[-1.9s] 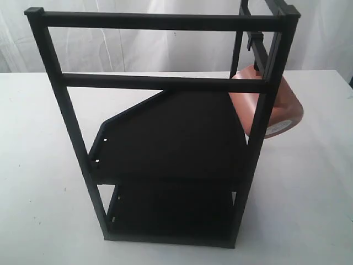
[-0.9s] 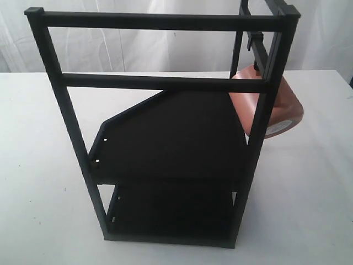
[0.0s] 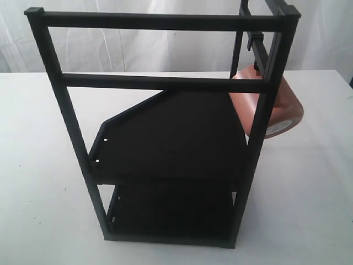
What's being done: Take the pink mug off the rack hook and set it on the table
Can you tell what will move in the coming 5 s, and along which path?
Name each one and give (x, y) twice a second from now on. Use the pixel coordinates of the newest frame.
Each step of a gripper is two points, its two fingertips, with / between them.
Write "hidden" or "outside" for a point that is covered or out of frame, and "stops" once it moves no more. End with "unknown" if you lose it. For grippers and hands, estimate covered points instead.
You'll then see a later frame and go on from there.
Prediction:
pink mug: (266, 102) (266, 102) (266, 102) (266, 102) (266, 102) (266, 102) (266, 102) (262, 100) (263, 100) (270, 98) (281, 99)
robot's right gripper: outside outside outside outside outside (281, 96)/(306, 80) (262, 85)/(286, 72) (263, 85)/(279, 75) (268, 83)/(275, 79) (284, 77)/(292, 72) (294, 81)/(303, 76)

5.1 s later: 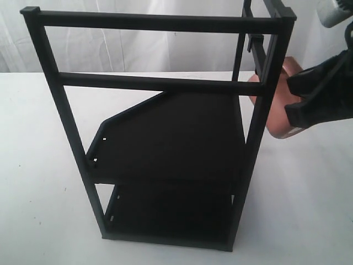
pink mug: (283, 99) (301, 90) (333, 78) (320, 92) (324, 118) (332, 137) (310, 100) (319, 109) (291, 129) (266, 145) (259, 153)
robot's right gripper: (295, 81)/(303, 76) (315, 73)/(325, 69) outside outside (343, 110)/(352, 109) outside (331, 104)/(341, 100) (333, 120)/(343, 116) (293, 131)/(301, 129) (267, 147)/(274, 145) (262, 154)/(268, 152)

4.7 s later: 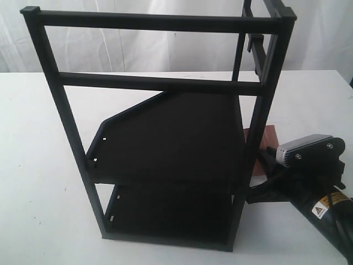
pink mug: (258, 151) (260, 154) (262, 157) stops
robot's right gripper: (262, 153)/(268, 152) (262, 155)/(269, 153) (258, 168)/(271, 164) (254, 173)/(276, 167) (258, 167)/(281, 161) (284, 162)/(307, 159) (327, 140)/(330, 139) outside outside outside outside

